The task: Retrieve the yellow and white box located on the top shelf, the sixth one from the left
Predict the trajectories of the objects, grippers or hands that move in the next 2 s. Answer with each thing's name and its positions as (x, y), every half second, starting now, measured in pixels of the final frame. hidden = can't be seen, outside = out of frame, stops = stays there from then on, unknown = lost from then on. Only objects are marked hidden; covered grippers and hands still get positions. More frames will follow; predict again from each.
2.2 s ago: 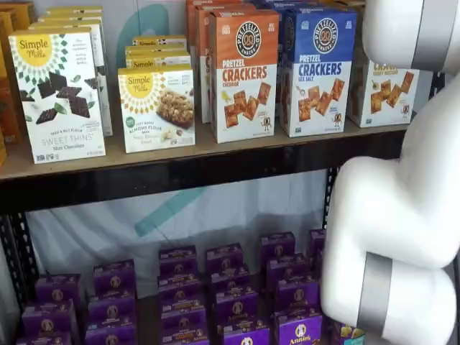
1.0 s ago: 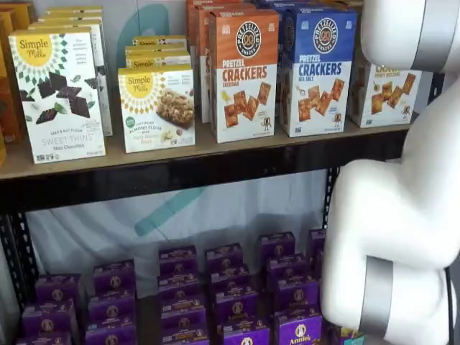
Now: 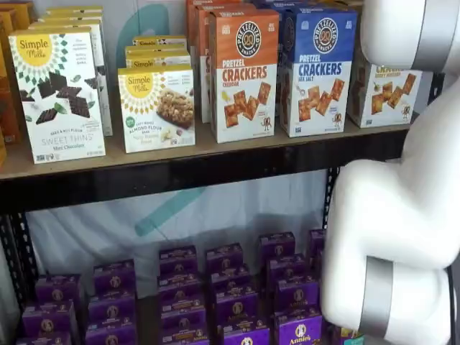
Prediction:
yellow and white pretzel crackers box: (391, 69) (392, 70) (394, 70) (396, 72) (410, 81)

